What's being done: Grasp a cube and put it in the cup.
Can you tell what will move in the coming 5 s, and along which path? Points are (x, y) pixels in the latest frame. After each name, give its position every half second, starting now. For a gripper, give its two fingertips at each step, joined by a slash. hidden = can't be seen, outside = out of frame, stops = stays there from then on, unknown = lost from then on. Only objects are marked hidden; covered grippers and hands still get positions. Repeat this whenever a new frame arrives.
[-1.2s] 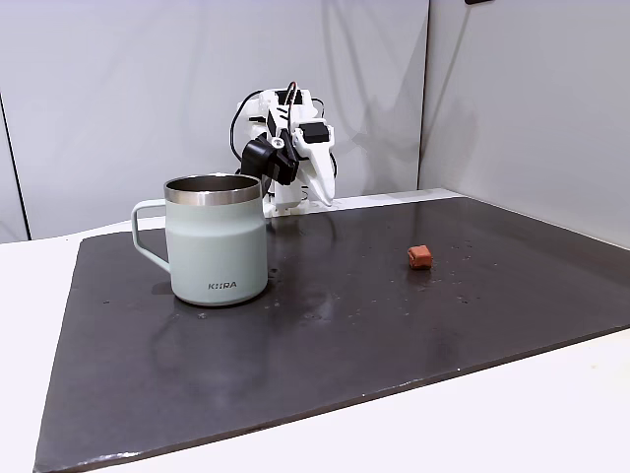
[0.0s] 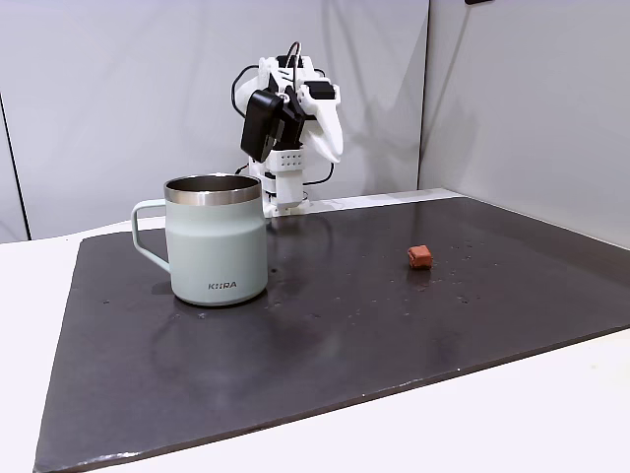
small red-brown cube: (420, 257) (420, 257) (420, 257) (420, 257) (420, 257) (420, 257) (420, 257) (420, 257) (419, 257) (416, 207) (407, 107)
gripper: (340, 163)/(340, 163) (363, 140)/(363, 140) (388, 158)/(388, 158) (414, 192)/(414, 192) (416, 215)/(417, 216) (408, 227)/(424, 237) (413, 246)/(431, 262) (415, 258)/(434, 275) (414, 263)/(420, 268) (418, 237)/(423, 240) (406, 123)/(410, 118)

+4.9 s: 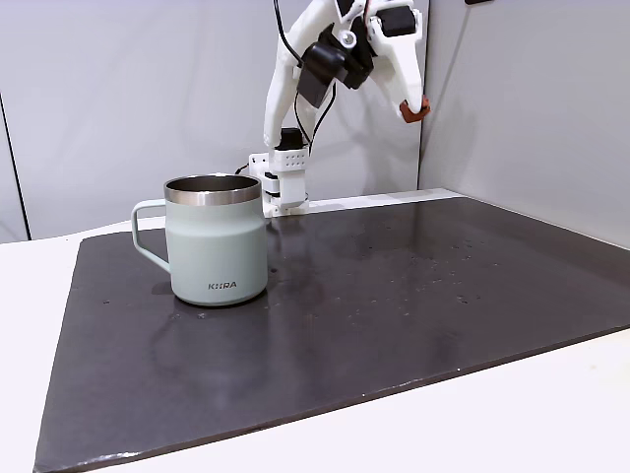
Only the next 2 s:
small red-brown cube: (414, 108) (323, 99) (226, 113) (194, 145) hidden
gripper: (411, 128)/(415, 123) (337, 110)/(336, 103) (210, 133)/(203, 126) (189, 163)/(183, 159) (191, 166)/(168, 150)

